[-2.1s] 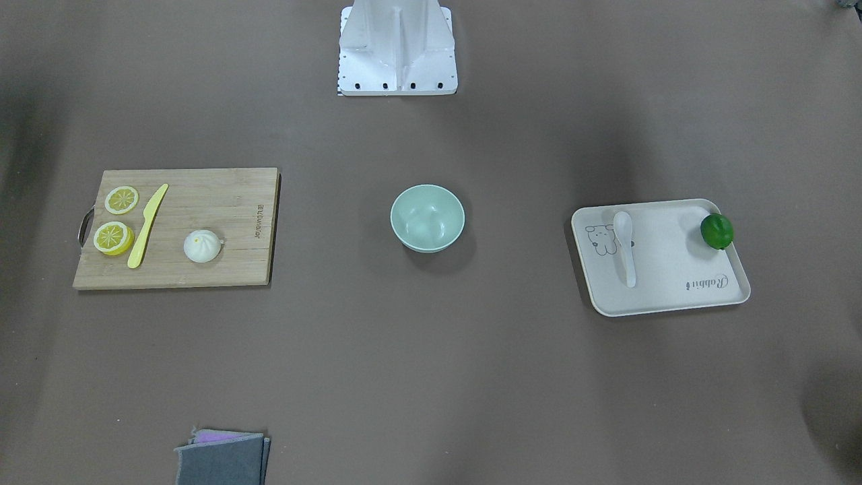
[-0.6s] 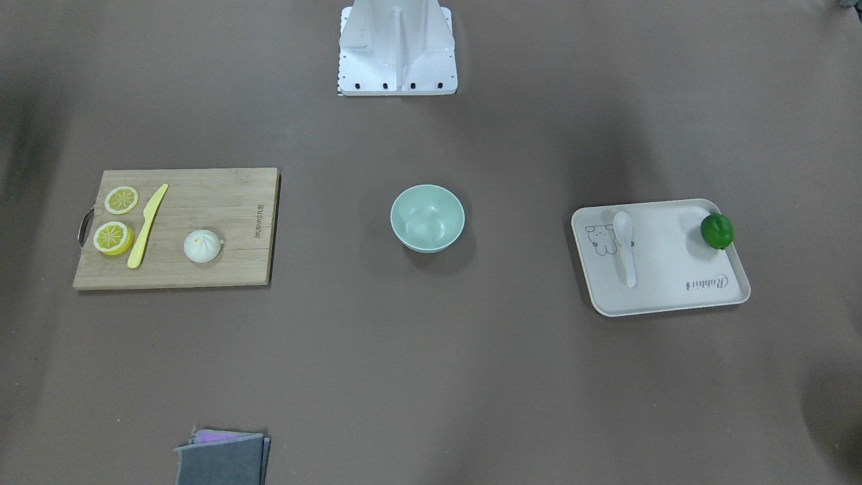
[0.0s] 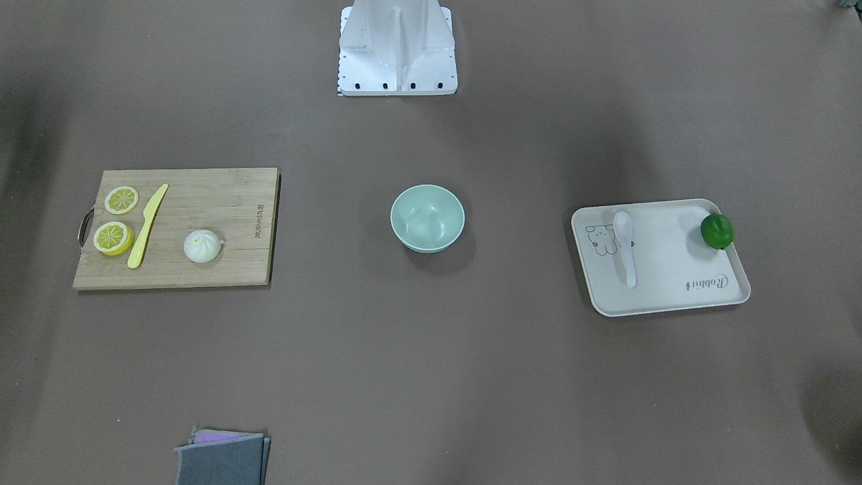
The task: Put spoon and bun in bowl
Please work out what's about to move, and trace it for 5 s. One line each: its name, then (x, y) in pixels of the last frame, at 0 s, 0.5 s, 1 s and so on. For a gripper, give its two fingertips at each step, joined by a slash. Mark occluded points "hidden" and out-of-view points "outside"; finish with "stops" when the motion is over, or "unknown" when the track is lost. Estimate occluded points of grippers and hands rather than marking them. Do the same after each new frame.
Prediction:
white spoon: (625, 247) (625, 247) (625, 247) (625, 247) (625, 247) (625, 247) (614, 246) (583, 243) (552, 240) (482, 235) (431, 232)
robot's left gripper: outside outside outside/(847, 196) (783, 230)/(732, 228) (691, 246)/(649, 246) (650, 255)/(615, 253) (632, 255)/(623, 255) (607, 252)/(599, 251) (523, 244)/(514, 243) (451, 240)/(443, 239) (439, 241)/(430, 239)
robot's right gripper: outside outside outside (38, 204)/outside (111, 215)/(57, 224) (144, 216)/(91, 224) (148, 216)/(95, 224) (153, 217)/(100, 225) (190, 220)/(138, 228) (200, 227)/(148, 234) (210, 235)/(159, 243)

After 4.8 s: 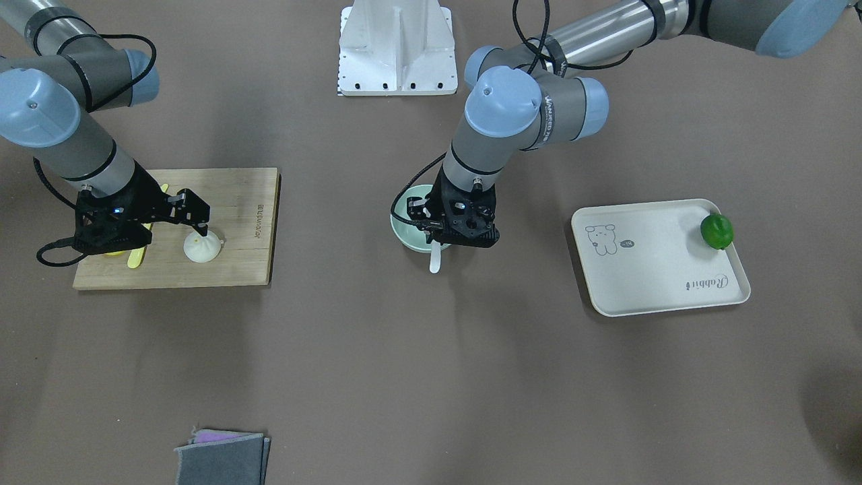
white bun: (202, 245) (202, 245) (217, 243) (268, 235) (319, 227) (368, 220) (413, 216) (432, 211) stops
robot's left gripper: (441, 241)/(432, 240) (452, 240)/(417, 235) (463, 239)/(416, 233) (465, 239)/(418, 232) (556, 240)/(507, 230) (702, 250)/(651, 237) (745, 249)/(692, 240) (770, 256)/(716, 250) (812, 259)/(754, 251) (844, 234)/(791, 222) outside/(834, 200)
robot's right gripper: (205, 233)/(153, 240) (217, 237)/(167, 245) (225, 238)/(183, 245) (220, 239)/(205, 242) (302, 229)/(290, 231) (409, 212)/(402, 212) (436, 209)/(418, 210) (413, 198)/(364, 201) (231, 227)/(175, 228) (57, 247)/outside outside

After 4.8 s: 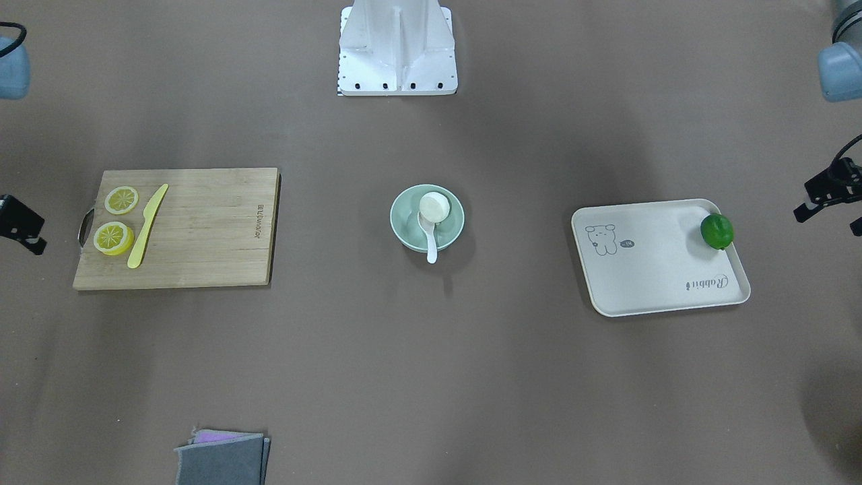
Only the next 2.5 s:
robot's left gripper: outside/(819, 206) outside outside outside outside outside

